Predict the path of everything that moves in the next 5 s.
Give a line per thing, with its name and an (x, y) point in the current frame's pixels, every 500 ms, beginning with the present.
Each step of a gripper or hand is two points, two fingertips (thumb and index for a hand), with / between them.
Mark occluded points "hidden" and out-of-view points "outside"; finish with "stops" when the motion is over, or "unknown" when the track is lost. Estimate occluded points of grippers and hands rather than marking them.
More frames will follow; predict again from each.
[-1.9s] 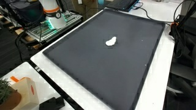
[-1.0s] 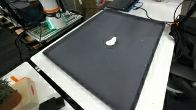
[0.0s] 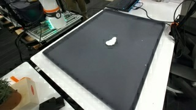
gripper: (89, 3)/outside outside (87, 9)/(91, 4) (95, 23)/(97, 14) (102, 25)/(103, 17) (100, 30)/(102, 23) (100, 30)/(103, 23) (102, 30)/(104, 21) (104, 31)/(105, 23) (106, 33)/(107, 25) (107, 34)/(108, 27)

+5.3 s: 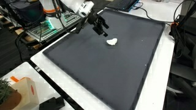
gripper: (107, 35)/(108, 28) (109, 35)/(110, 28) (109, 33)/(111, 26) (109, 33)/(111, 26) (110, 32)/(113, 25) (109, 34)/(113, 27) (109, 36)/(113, 29) (108, 36)/(113, 30) (109, 38)/(114, 31) (109, 40)/(114, 34) (115, 30)/(119, 24)

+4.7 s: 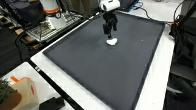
gripper: (110, 38)/(115, 31) (116, 31)/(120, 24) (115, 33)/(119, 27) (118, 31)/(123, 25) (119, 36)/(125, 29) (121, 38)/(128, 31) (122, 37)/(129, 31) (120, 35)/(127, 28) (120, 34)/(128, 27) (119, 36)/(127, 30) (119, 39)/(126, 33)

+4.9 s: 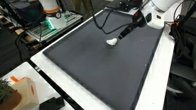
gripper: (119, 39)/(126, 33) (117, 39)/(124, 33) (118, 40)/(125, 34) (126, 29)/(134, 23) (125, 20)/(134, 14) (125, 18)/(134, 12) (119, 15)/(128, 11) (107, 6)/(118, 2) (100, 7)/(110, 2) (98, 7)/(108, 2) (90, 4)/outside

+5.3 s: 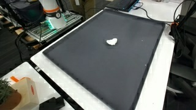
teal measuring cup: hidden hidden hidden (89, 2) (90, 2) (89, 1) (89, 1) (90, 1) (91, 2) (92, 3) (97, 6)
human hand: outside outside outside (91, 2)/(88, 7) (92, 2)/(89, 6) (91, 1)/(88, 5) (92, 1)/(90, 6) (95, 1)/(94, 7) (98, 2)/(98, 8) outside outside
gripper: (83, 1)/outside (84, 1)/outside outside outside outside outside outside outside outside outside outside

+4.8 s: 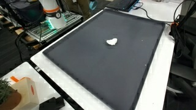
teal measuring cup: (93, 4) (103, 9) (113, 18) (112, 25) (112, 32) (112, 35) (112, 36) (112, 37) (111, 31) (104, 6) hidden
gripper: outside outside (112, 3)/(115, 1) (111, 12)/(114, 9) (112, 22)/(115, 19) (113, 26)/(116, 23) (113, 28)/(116, 25) (114, 30)/(118, 27) (112, 21)/(116, 18) outside outside

